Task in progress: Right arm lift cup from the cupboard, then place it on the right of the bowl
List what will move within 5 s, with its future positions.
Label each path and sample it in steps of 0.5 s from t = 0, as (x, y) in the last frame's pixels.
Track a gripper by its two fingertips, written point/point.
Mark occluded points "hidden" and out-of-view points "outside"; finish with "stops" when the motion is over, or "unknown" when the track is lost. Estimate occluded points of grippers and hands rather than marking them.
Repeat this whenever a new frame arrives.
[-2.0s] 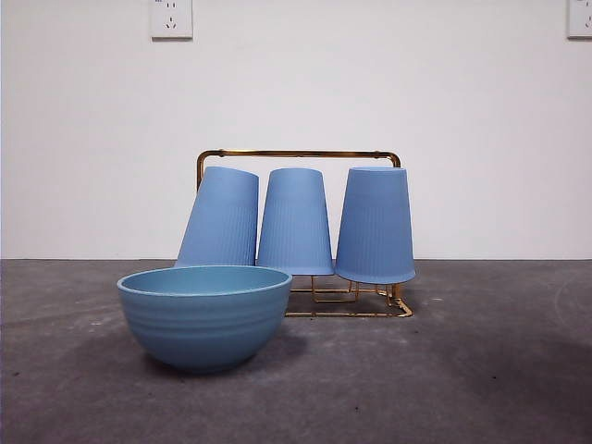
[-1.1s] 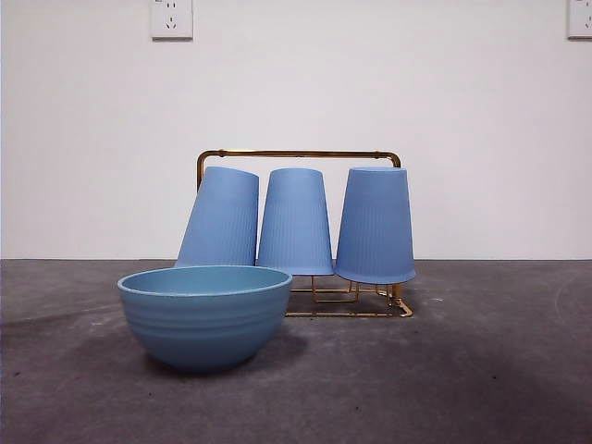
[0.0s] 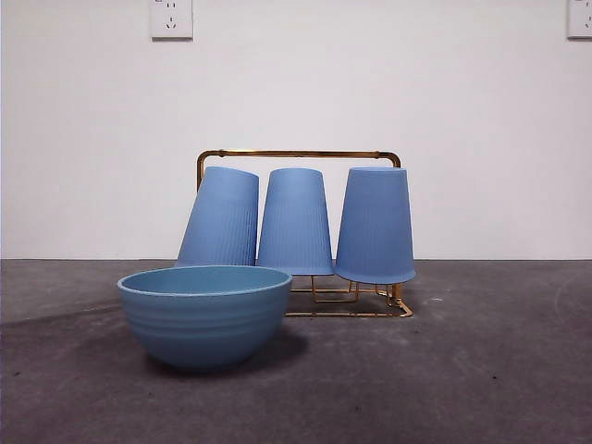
blue ribbed cup: (376, 227) (376, 227) (376, 227) (376, 227) (376, 227) (374, 227) (375, 187) (386, 81) (423, 107) (369, 161) (321, 176)
left gripper: outside outside outside outside outside outside outside (187, 30)/(129, 121) (254, 86)/(210, 188) (260, 91)/(231, 204) (277, 106)/(254, 203)
right gripper: outside outside (399, 62)/(479, 109) (334, 149)/(409, 159) (342, 189)/(409, 187) (350, 192)/(408, 190) (353, 151)/(411, 150) (364, 35)/(432, 40) (417, 44)/(494, 67) (388, 91)/(446, 154) (351, 113)/(393, 185)

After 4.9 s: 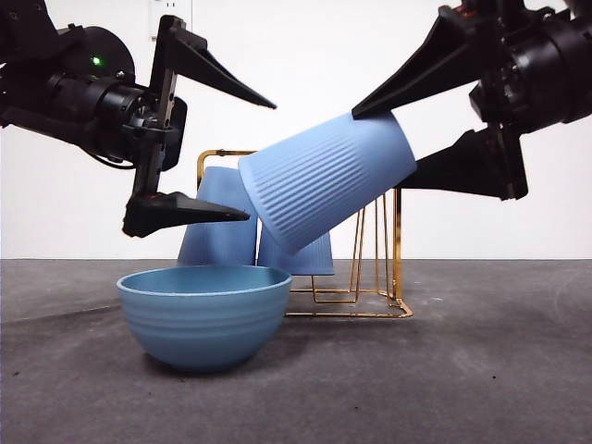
blue ribbed cup: (324, 179) (310, 165) (313, 156) (340, 164) (357, 203) (357, 254) (373, 280) (378, 282) stops
left gripper: (276, 106)/(250, 216) (284, 106)/(271, 152) (302, 103)/(293, 122) (345, 114)/(334, 127) (381, 161)/(369, 167) (394, 224)/(382, 225) (418, 249)/(375, 244) (458, 204)/(363, 214) outside outside outside
right gripper: (352, 115)/(396, 186) (346, 104)/(381, 181) (382, 74)/(415, 160) outside outside outside outside outside outside outside outside

